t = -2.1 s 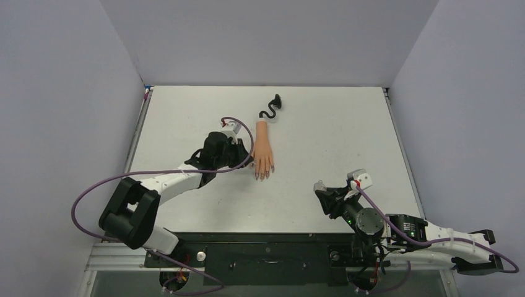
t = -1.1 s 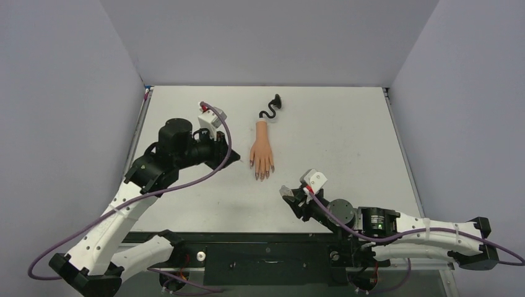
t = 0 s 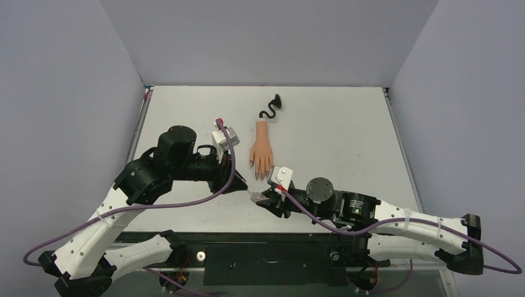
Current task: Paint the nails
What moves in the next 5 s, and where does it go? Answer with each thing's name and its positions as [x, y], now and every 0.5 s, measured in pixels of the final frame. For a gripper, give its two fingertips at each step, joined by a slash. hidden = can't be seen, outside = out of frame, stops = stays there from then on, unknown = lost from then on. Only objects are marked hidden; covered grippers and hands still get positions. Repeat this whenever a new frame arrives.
nail polish bottle: [258, 198] [258, 196] [259, 195] [262, 194] [263, 194] [266, 191] [268, 182] [271, 175] stops
white brush cap: [245, 189] [249, 189] [251, 189] [254, 188] [256, 187] [258, 183] [263, 174] [268, 166] [268, 163] stops
robot's left gripper: [245, 183]/[247, 186] [250, 184]/[251, 187] [252, 184]/[253, 187] [254, 184]/[256, 187] [258, 185]/[259, 188] [257, 182]/[262, 191] [247, 165]/[258, 181] [254, 161]/[262, 173] [261, 159]/[267, 169] [266, 162]/[269, 168] [267, 163]/[269, 166]
robot's right gripper: [257, 201]/[259, 195] [257, 200]/[259, 193] [259, 200]/[261, 193] [261, 198]/[263, 191] [261, 197]/[264, 190] [262, 195]/[264, 188] [267, 187]/[271, 181] [271, 178]/[275, 173] [268, 178]/[272, 173] stops

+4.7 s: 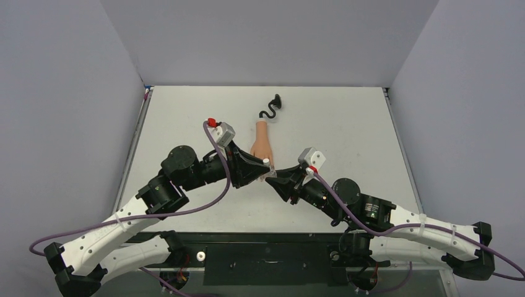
nail polish bottle: [270, 172] [269, 172] [266, 188] [265, 202] [266, 199] [271, 184] [269, 180] [267, 176] [266, 175] [265, 181] [264, 197]
white brush cap: [267, 162] [266, 162] [266, 178] [264, 193] [266, 190] [272, 174] [269, 170] [266, 167] [264, 165] [264, 171] [264, 187]
robot's left gripper: [267, 163]/[269, 167] [267, 163]/[269, 167] [268, 179]/[268, 184] [266, 197]/[265, 202] [266, 192]/[259, 218] [253, 171]/[258, 191] [256, 161]/[262, 175] [262, 163]/[267, 173] [265, 165]/[267, 170] [266, 168]/[267, 172] [267, 188]/[267, 194]
robot's right gripper: [267, 177]/[271, 172] [266, 176]/[270, 171] [265, 192]/[267, 185] [265, 209]/[265, 201] [265, 208]/[266, 201] [271, 182]/[274, 176] [265, 178]/[269, 172] [263, 179]/[267, 173] [262, 180]/[266, 174] [263, 182]/[266, 176] [265, 202]/[266, 195]

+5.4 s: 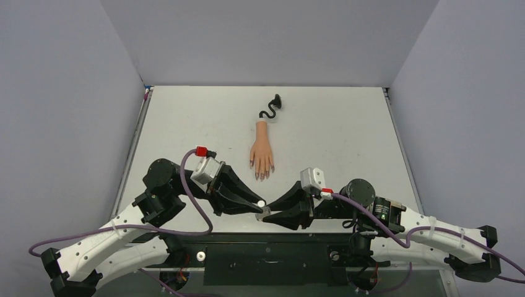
nail polish bottle: [262, 213] [264, 208] [266, 202] [265, 197] [263, 199] [263, 204] [263, 205] [259, 194] [248, 194] [237, 194] hidden
white brush cap: [261, 204] [263, 199] [266, 193] [264, 189] [261, 191] [259, 196] [260, 197] [254, 186] hidden hidden hidden
robot's left gripper: [265, 204]/[263, 209] [266, 199]/[257, 223] [255, 180]/[254, 203] [260, 185]/[260, 202] [261, 189]/[260, 204] [262, 197]/[262, 209] [263, 205]/[262, 211] [255, 191]/[257, 196] [244, 184]/[248, 187] [234, 189]/[239, 190] [233, 191]/[237, 191]
robot's right gripper: [263, 217]/[263, 208] [264, 218]/[263, 209] [266, 203]/[267, 195] [265, 203]/[266, 196] [262, 205]/[264, 198] [263, 210]/[264, 202] [263, 211]/[264, 204] [268, 209]/[273, 189] [277, 190]/[289, 174] [279, 188]/[292, 174] [275, 189]/[287, 175]

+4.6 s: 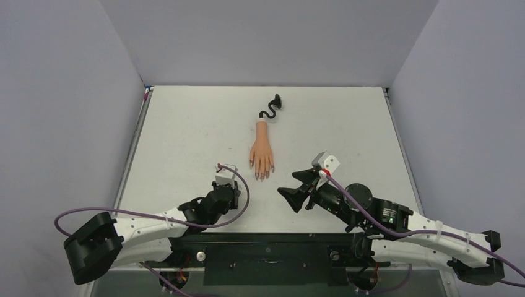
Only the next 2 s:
robot's left gripper: [234, 189]/[239, 190] [233, 190]/[238, 191] [227, 189]/[244, 192] [217, 176]/[242, 179] [198, 158]/[226, 161]
robot's right gripper: [278, 188]/[291, 174] [274, 190]/[287, 175] [273, 190]/[286, 175] [276, 184]/[290, 172] [283, 174]/[299, 165]

